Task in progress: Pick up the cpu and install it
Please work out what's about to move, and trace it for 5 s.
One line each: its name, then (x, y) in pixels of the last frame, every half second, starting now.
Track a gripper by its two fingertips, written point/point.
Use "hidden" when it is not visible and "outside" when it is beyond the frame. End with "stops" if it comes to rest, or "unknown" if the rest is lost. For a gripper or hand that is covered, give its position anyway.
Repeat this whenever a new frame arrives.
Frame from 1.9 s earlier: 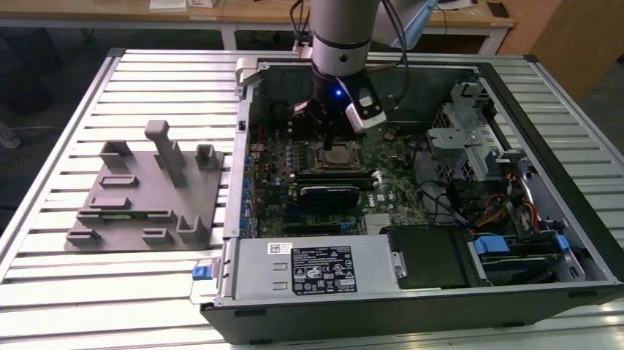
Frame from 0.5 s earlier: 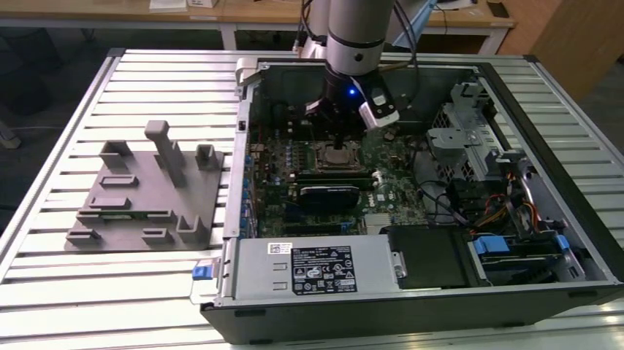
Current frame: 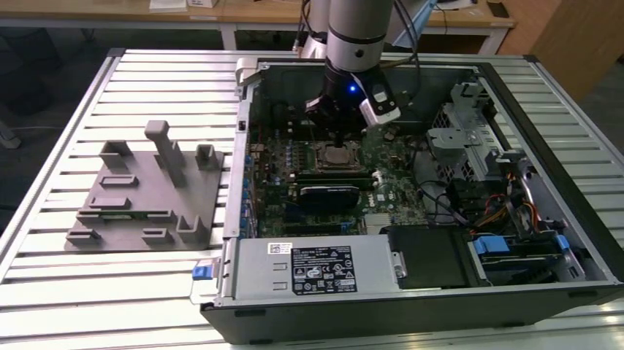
gripper: (336, 149)/(336, 149) (336, 148)/(336, 148) (335, 148)/(335, 148) (333, 148)/(333, 148) (331, 148)/(330, 148) (328, 149)/(327, 149) (324, 149)/(324, 149) (320, 149)/(320, 149) (315, 149)/(315, 149) (311, 149)/(311, 149) (308, 149)/(308, 149)

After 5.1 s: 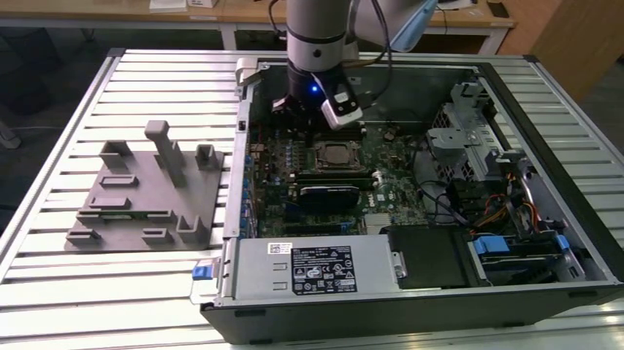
metal CPU socket lever: (311, 133) (311, 133) (311, 133) (311, 133) (311, 133) (312, 133) (312, 133) (312, 132) (312, 132) (314, 132) (325, 133)
gripper: (307, 148)/(307, 148) (305, 146)/(305, 146) (304, 144)/(304, 144) (304, 142)/(303, 142) (302, 138)/(302, 138) (301, 135)/(301, 135) (300, 132)/(300, 131) (300, 130)/(300, 129) (301, 129)/(300, 129) (305, 129)/(304, 129) (313, 129)/(313, 129)

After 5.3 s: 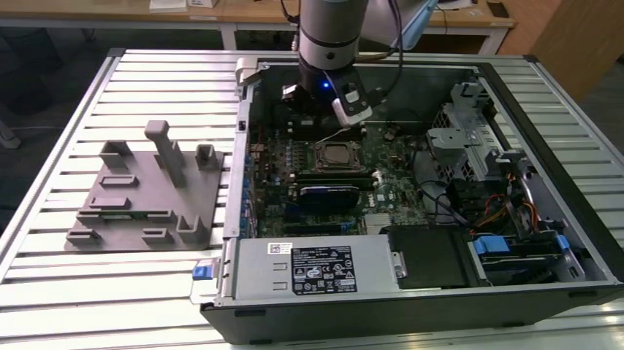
gripper: (316, 129)/(316, 129) (318, 129)/(317, 129) (318, 129)/(318, 129) (319, 130)/(319, 130) (320, 130)/(320, 130) (322, 131)/(321, 131) (323, 132)/(323, 132) (325, 132)/(325, 132) stops

